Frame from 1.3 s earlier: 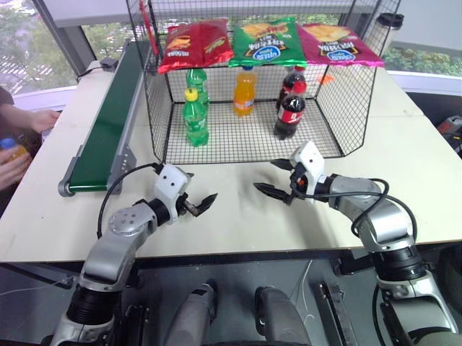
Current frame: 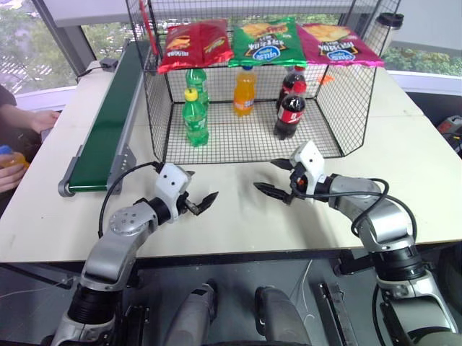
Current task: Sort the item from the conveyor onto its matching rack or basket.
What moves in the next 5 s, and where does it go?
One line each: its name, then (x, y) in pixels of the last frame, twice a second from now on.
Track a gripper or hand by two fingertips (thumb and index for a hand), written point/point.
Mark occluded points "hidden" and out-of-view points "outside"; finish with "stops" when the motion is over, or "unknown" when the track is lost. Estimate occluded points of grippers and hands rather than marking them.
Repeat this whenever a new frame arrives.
orange soda bottle with blue cap: (14, 164) (47, 127) (88, 82) (120, 50) (111, 68) (101, 87) (87, 113) (76, 138) (118, 138) (198, 154) (239, 173)
left gripper: (195, 172)/(219, 192) (195, 172)/(218, 192) (194, 172)/(218, 192) (189, 169)/(214, 188) (128, 149)/(161, 163) (70, 151)/(108, 155) (58, 153)/(96, 153) (67, 150)/(102, 150) (117, 144)/(148, 148) (197, 163)/(219, 173) (236, 181)/(255, 195)
right gripper: (253, 183)/(270, 161) (252, 184)/(269, 162) (251, 184)/(267, 162) (249, 184)/(265, 161) (242, 179)/(256, 153) (238, 178)/(252, 150) (238, 178)/(251, 151) (238, 177)/(252, 150) (236, 176)/(250, 148) (232, 179)/(247, 149) (228, 177)/(244, 151)
human hand on the left: (15, 156)/(25, 166) (24, 139)/(28, 140) (32, 120)/(29, 112) (30, 134)/(23, 126) (13, 192)/(9, 198) stops

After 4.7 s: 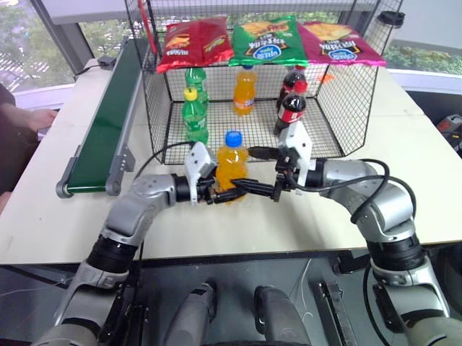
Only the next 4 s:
orange soda bottle with blue cap: (232, 169) (243, 175) (245, 173) (245, 149) (246, 120) (245, 125) stops
left gripper: (230, 177)/(248, 190) (240, 184)/(260, 198) (239, 177)/(261, 199) (222, 166)/(246, 185) (201, 154)/(228, 169) (200, 152)/(227, 167) (200, 152)/(227, 167) (199, 154)/(226, 169) (197, 157)/(224, 172)
right gripper: (230, 181)/(245, 150) (226, 174)/(243, 151) (227, 173)/(244, 151) (229, 145)/(248, 128) (232, 110)/(254, 100) (232, 114)/(253, 105) (229, 111)/(257, 102) (242, 135)/(267, 120) (259, 164)/(278, 143)

